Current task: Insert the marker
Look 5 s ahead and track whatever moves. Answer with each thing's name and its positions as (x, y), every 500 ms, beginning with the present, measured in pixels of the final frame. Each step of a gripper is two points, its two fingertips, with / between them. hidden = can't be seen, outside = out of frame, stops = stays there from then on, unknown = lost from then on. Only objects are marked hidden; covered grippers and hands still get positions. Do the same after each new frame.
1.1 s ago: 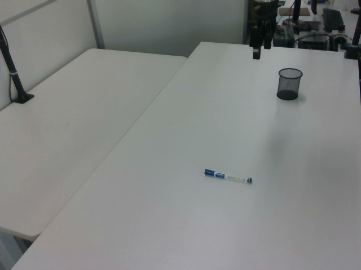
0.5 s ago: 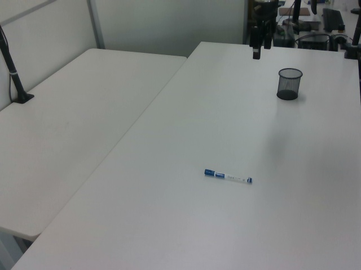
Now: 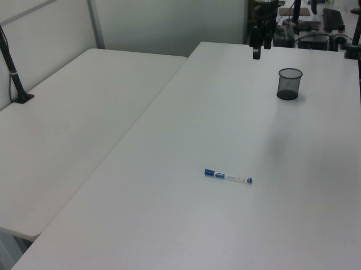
blue and white marker: (228, 177) (228, 177) (228, 177) (228, 177) (228, 177) (228, 177) (228, 177) (228, 177) (228, 177) (228, 173) (225, 158)
gripper: (267, 50)/(256, 59) (267, 50)/(256, 60) (266, 52)/(256, 62) (262, 62)/(253, 72) (247, 91)/(239, 104) (239, 119)/(232, 135) (233, 146)/(223, 164) (231, 161)/(219, 179) (224, 167)/(217, 180) (220, 173)/(218, 177) (214, 161)/(211, 165)

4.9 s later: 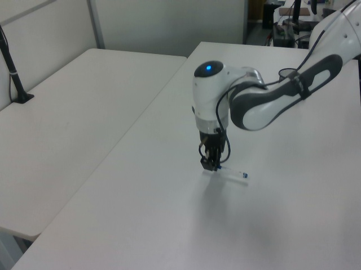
blue and white marker: (225, 169) (224, 119) (246, 80) (266, 64) (277, 56) (280, 63) (284, 66) (287, 68) (290, 75) (290, 79) (290, 79)
gripper: (217, 169)/(215, 173) (214, 117)/(211, 120) (238, 75)/(235, 77) (258, 63)/(256, 65) (270, 53)/(267, 55) (273, 59)/(270, 61) (278, 61)/(275, 63) (280, 67)/(278, 69) (282, 66)/(277, 69) (284, 62)/(278, 66) (286, 39)/(272, 47)

